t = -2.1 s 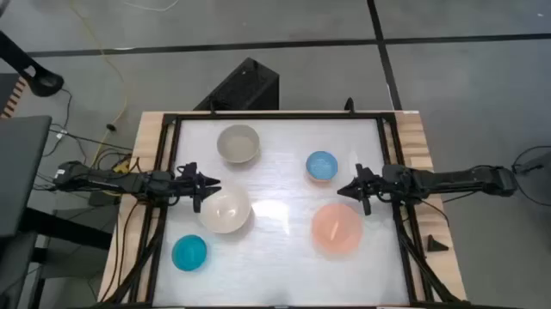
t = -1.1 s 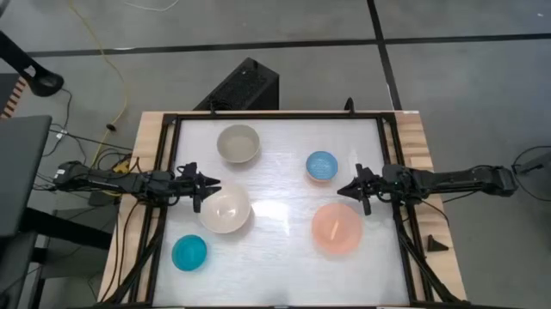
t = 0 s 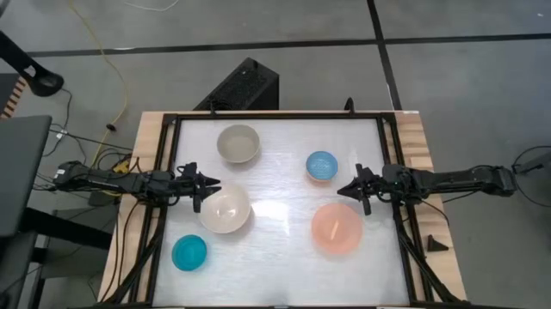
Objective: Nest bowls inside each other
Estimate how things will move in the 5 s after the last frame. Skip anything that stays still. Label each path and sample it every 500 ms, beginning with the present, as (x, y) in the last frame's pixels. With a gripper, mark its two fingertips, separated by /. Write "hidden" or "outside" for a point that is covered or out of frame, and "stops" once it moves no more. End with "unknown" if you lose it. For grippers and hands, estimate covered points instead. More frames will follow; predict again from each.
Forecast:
pink bowl: (337, 227) (337, 227) (337, 227) (337, 227) (337, 227) (337, 227) (337, 227) (327, 225) (279, 212) (232, 199) (222, 201)
robot's left gripper: (220, 182)/(221, 187) (220, 184)/(221, 189) (221, 183)/(221, 184) (212, 165)/(213, 168) (197, 146)/(200, 151) (203, 154)/(207, 159) (204, 159)/(209, 165) (197, 166)/(203, 171) (191, 162)/(199, 166) stops
robot's right gripper: (336, 193)/(336, 192) (336, 193)/(336, 192) (336, 193)/(336, 192) (335, 179)/(335, 178) (329, 185)/(330, 184) (342, 198)/(347, 192) (339, 210)/(346, 200) (336, 210)/(337, 209) (299, 191)/(299, 190) (240, 181)/(241, 180) (231, 184)/(232, 184)

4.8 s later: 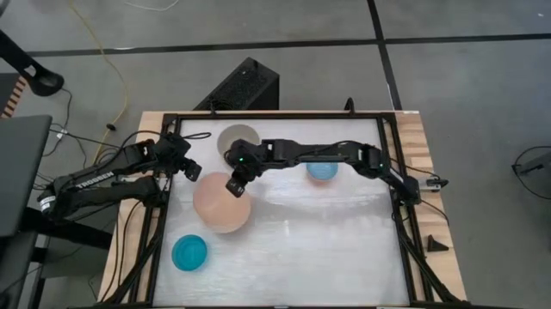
pink bowl: (220, 199) (225, 204) (226, 207) stops
gray bowl: (238, 144) (238, 144) (238, 144) (238, 144) (238, 144) (238, 144) (239, 145) (240, 150) (235, 153) (235, 161) (241, 167)
robot's right gripper: (230, 182)/(230, 181) (236, 187)/(236, 187) (232, 188)/(235, 185) (234, 174)/(240, 167) (242, 149)/(248, 144) (254, 134)/(262, 130) (252, 139)/(261, 134) (254, 144)/(261, 141) (250, 139)/(250, 139) (247, 146)/(248, 145) (253, 144)/(254, 144)

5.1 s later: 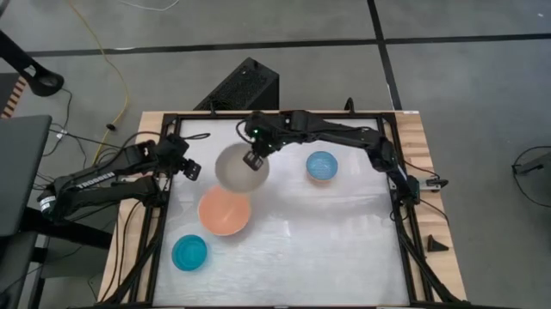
gray bowl: (242, 168) (243, 209) (239, 214) (238, 212) (238, 211) (227, 208) (220, 206) (222, 207) stops
robot's left gripper: (188, 161)/(196, 165) (192, 165)/(199, 169) (194, 164)/(201, 168) (194, 164)/(202, 169) (194, 164)/(202, 169) (198, 162)/(205, 166) (200, 158)/(207, 163) stops
robot's right gripper: (253, 150)/(253, 149) (248, 186)/(248, 185) (247, 190)/(247, 189) (245, 190)/(246, 190) (243, 188)/(244, 188) (226, 183)/(226, 183) (227, 183)/(228, 183) (229, 188)/(230, 188) (229, 187)/(232, 183) (227, 184)/(233, 177) (232, 191)/(236, 186)

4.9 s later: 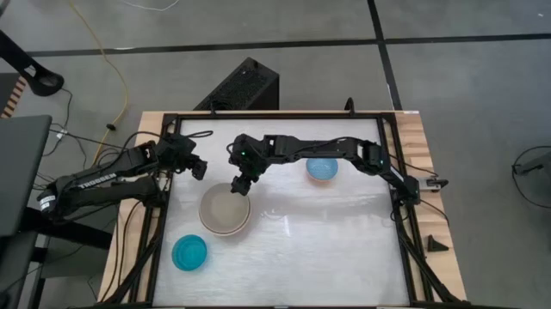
light blue bowl: (322, 166) (322, 166) (322, 166) (322, 166) (322, 166) (313, 168) (282, 168) (240, 188) (223, 202) (223, 206) (223, 207)
robot's right gripper: (231, 191)/(235, 185) (234, 186)/(239, 181) (284, 165)/(289, 156) (318, 155)/(326, 149) (325, 162)/(333, 158) (322, 165)/(323, 165) (289, 162)/(290, 162) (234, 180)/(235, 179) (228, 196)/(229, 196) (232, 195)/(233, 194) (228, 199)/(234, 194)

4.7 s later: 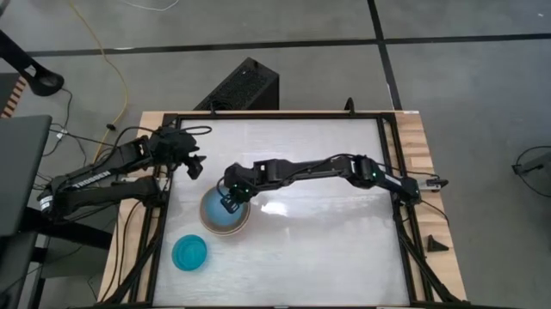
teal bowl: (189, 252) (189, 252) (189, 252) (189, 252) (189, 252) (189, 252) (190, 253) (190, 255) (191, 257) (204, 237) (220, 211)
robot's left gripper: (200, 149)/(206, 156) (199, 149)/(205, 156) (199, 149)/(205, 157) (202, 153)/(207, 160) (212, 199)/(208, 208) (185, 229)/(183, 240) (191, 229)/(192, 240) (193, 236)/(193, 246) (192, 243)/(192, 243) (212, 196)/(212, 196) (215, 197)/(215, 197)
robot's right gripper: (230, 196)/(233, 194) (227, 198)/(234, 192) (225, 199)/(232, 193) (224, 196)/(230, 190) (248, 194)/(253, 186) (272, 199)/(275, 189) (272, 203)/(273, 192) (270, 202)/(271, 192) (269, 198)/(270, 187) (268, 189)/(270, 179) (267, 188)/(269, 178)

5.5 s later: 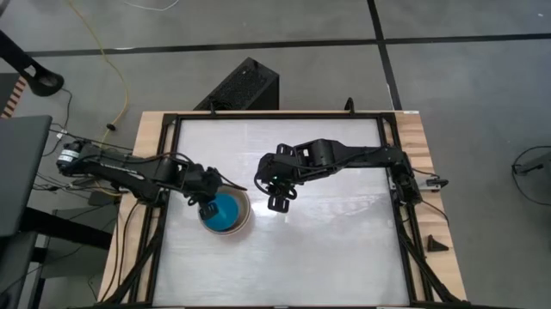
robot's left gripper: (216, 197)/(216, 198) (215, 193)/(216, 200) (223, 173)/(224, 183) (208, 159)/(208, 168) (205, 169)/(203, 176) (211, 171)/(209, 178) (218, 180)/(217, 184) (217, 171)/(217, 173) stops
robot's right gripper: (267, 188)/(269, 178) (267, 188)/(269, 178) (286, 188)/(287, 177) (312, 174)/(314, 162) (320, 189)/(320, 181) (341, 189)/(338, 184) (337, 192)/(337, 190) stops

